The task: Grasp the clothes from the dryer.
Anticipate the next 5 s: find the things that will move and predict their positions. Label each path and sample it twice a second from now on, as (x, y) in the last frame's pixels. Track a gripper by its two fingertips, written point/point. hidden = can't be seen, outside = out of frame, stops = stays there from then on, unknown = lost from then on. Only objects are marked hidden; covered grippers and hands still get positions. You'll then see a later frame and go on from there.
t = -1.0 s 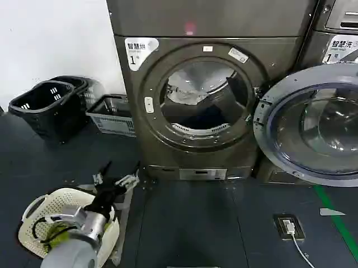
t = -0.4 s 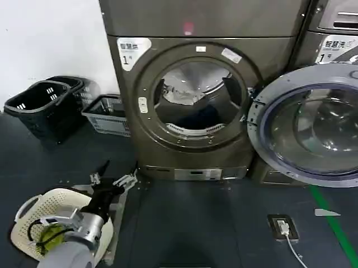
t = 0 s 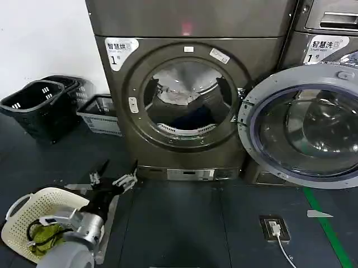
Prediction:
dark blue garment: (193, 120) (182, 121) (172, 121) (169, 122) (167, 123) (165, 125) (164, 128) (164, 134) (164, 139) (168, 144) (167, 146)
robot's left gripper: (113, 166)/(135, 166) (113, 166)/(135, 166) (109, 165)/(131, 166) (110, 165)/(132, 166) (110, 165)/(132, 165) (110, 165)/(132, 166) (111, 165)/(133, 166) (111, 165)/(132, 165) (111, 165)/(133, 166) (114, 162)/(135, 162) (125, 140)/(143, 140)

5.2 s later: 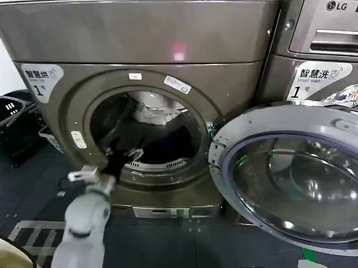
robot's left gripper: (132, 131)/(149, 131) (141, 114)/(156, 113) (150, 106)/(164, 106) (169, 115)/(182, 122) (182, 144)/(187, 157) (175, 151)/(177, 165) (178, 157)/(178, 166) (176, 168)/(176, 168) (178, 169)/(178, 169) (185, 151)/(185, 151) (187, 133)/(187, 133)

